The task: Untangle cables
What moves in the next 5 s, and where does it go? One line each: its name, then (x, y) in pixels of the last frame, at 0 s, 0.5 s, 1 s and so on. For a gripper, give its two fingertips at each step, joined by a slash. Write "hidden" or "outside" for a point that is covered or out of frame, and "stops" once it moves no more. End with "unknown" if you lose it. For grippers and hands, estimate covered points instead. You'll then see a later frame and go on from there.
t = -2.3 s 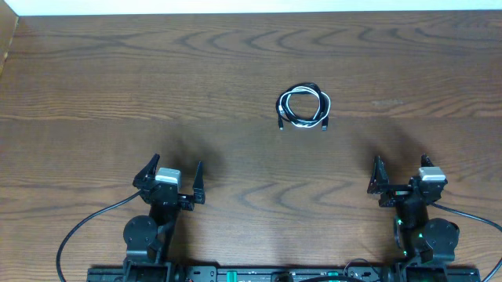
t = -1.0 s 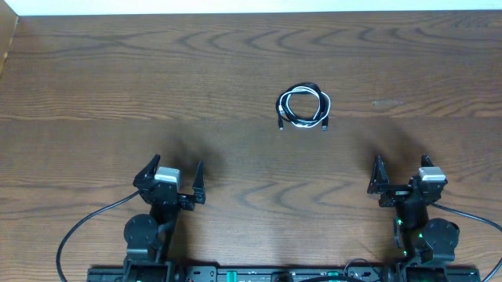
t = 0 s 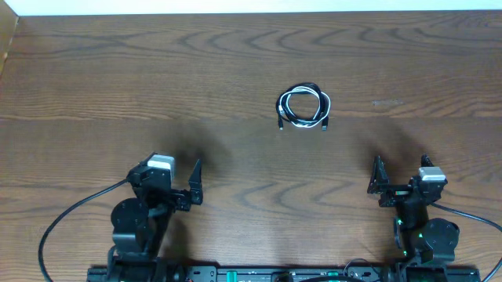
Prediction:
robot's left gripper: (158, 155)/(199, 162) (147, 165)/(192, 173) (146, 167)/(193, 178) (150, 171)/(197, 185) (160, 138)/(204, 152) (168, 138)/(210, 151) (180, 114)/(201, 119) (194, 112)/(228, 120) (227, 110)/(254, 126) (229, 109)/(264, 123) (244, 108)/(278, 117)
robot's right gripper: (378, 157)/(421, 157) (377, 156)/(420, 155) (375, 168)/(421, 158) (393, 170)/(447, 157) (386, 130)/(438, 113) (386, 117)/(439, 97) (389, 117)/(441, 101) (385, 109)/(434, 96) (386, 98)/(433, 95) (394, 95)/(441, 103) (396, 94)/(441, 105)

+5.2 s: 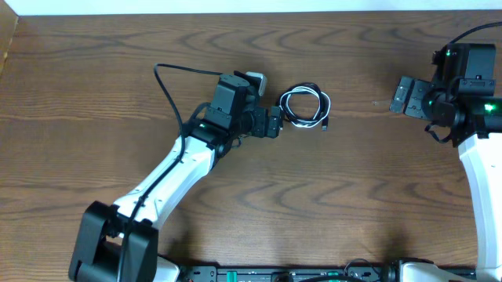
black cable: (302, 105) (302, 105) (302, 105) (302, 105) (302, 105) (302, 105) (304, 108) (307, 114) (311, 119) stops
white cable: (305, 107) (305, 107) (305, 107) (305, 107) (305, 107) (305, 107) (306, 110) (309, 115) (311, 120) stops
robot's left gripper: (251, 107)/(284, 114) (261, 110)/(293, 117) (262, 111)/(294, 117) (265, 94)/(299, 101) (270, 91)/(302, 98) (273, 98)/(304, 105) (274, 105)/(303, 114) (277, 112)/(296, 117) (295, 118)/(298, 118) (294, 101)/(302, 103) (285, 107)/(304, 111)
robot's right gripper: (398, 94)/(443, 105) (398, 91)/(443, 102) (398, 77)/(443, 90) (398, 73)/(443, 83) (382, 89)/(425, 94) (370, 97)/(410, 98) (369, 100)/(408, 100) (371, 102)/(412, 101) (373, 107)/(414, 106) (374, 115)/(416, 115) (376, 108)/(419, 111)

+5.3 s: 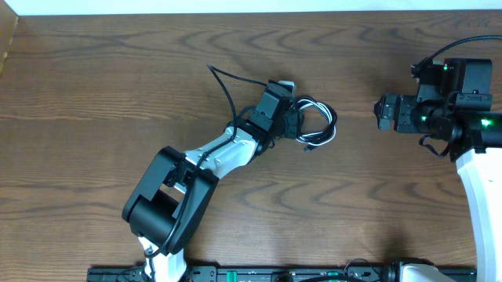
black cable: (312, 121) (315, 125) (317, 128) (300, 114) (296, 104) (302, 108) (306, 110) (310, 112) (319, 112) (325, 112) (314, 119)
white cable: (312, 122) (314, 127) (316, 131) (300, 117) (297, 104) (303, 107) (307, 112) (311, 118) (324, 119) (342, 115) (350, 120)
robot's left gripper: (285, 115)/(303, 118) (289, 123)/(299, 125) (303, 118)/(304, 119) (298, 102)/(300, 103) (291, 95)/(293, 96) (295, 101)/(296, 101) (292, 105)/(294, 105) (277, 109)/(279, 110) (272, 111)/(274, 111) (262, 110)/(264, 110) (227, 104)/(229, 105)
robot's right gripper: (377, 108)/(420, 111) (378, 107)/(420, 110) (380, 111)/(424, 114) (365, 128)/(405, 127) (345, 134)/(374, 120) (313, 134)/(336, 108) (306, 117)/(319, 104) (318, 114)/(318, 114) (350, 111)/(350, 111) (368, 109)/(368, 109) (390, 114)/(393, 114)

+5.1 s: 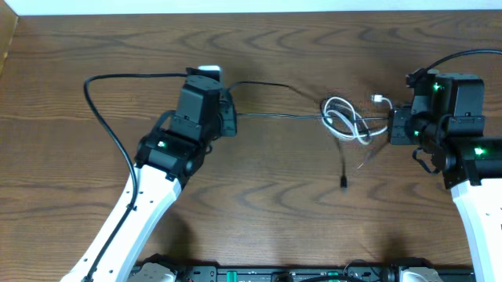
black cable: (312, 120) (306, 125) (311, 148) (309, 147) (307, 147) stops
white cable: (351, 121) (344, 128) (312, 157) (312, 157) (312, 157) (312, 157) (312, 158) (311, 158) (319, 155) (339, 144) (344, 143)
robot's left gripper: (220, 103)/(222, 103) (202, 102)/(204, 101) (176, 102)/(178, 102) (213, 107)/(217, 107) (242, 115)/(250, 116) (258, 125)/(266, 127) (259, 126)/(267, 128) (259, 126)/(268, 128) (261, 132)/(274, 135) (282, 147)/(294, 150) (295, 162)/(306, 167)
robot's right gripper: (395, 115)/(400, 115) (411, 123)/(418, 125) (434, 119)/(455, 127) (382, 119)/(402, 122) (342, 134)/(364, 134) (330, 145)/(351, 144) (329, 152)/(346, 152) (338, 158)/(338, 158) (355, 127)/(355, 127) (388, 113)/(388, 113) (398, 110)/(398, 110)

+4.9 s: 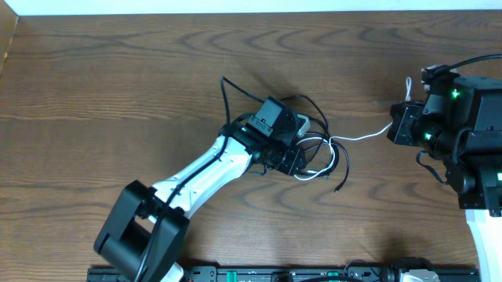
white cable: (344, 143) (347, 143) (347, 143) (348, 144) (349, 145) (328, 162) (322, 167) stops
robot's left gripper: (295, 160)/(306, 165) (307, 173)/(318, 185) (307, 175)/(317, 189) (311, 185)/(316, 193) (311, 187)/(311, 188) (309, 153)/(310, 154) (286, 138)/(291, 142) (259, 130)/(266, 134) (240, 127)/(248, 130) stops
robot's right gripper: (394, 109)/(394, 109) (405, 111)/(405, 111) (405, 112)/(405, 112) (405, 113)/(405, 113) (407, 118)/(407, 118) (401, 123)/(410, 125) (369, 132)/(406, 139) (327, 147)/(355, 144) (296, 157)/(320, 152) (294, 160)/(304, 159) (309, 157)/(309, 157)

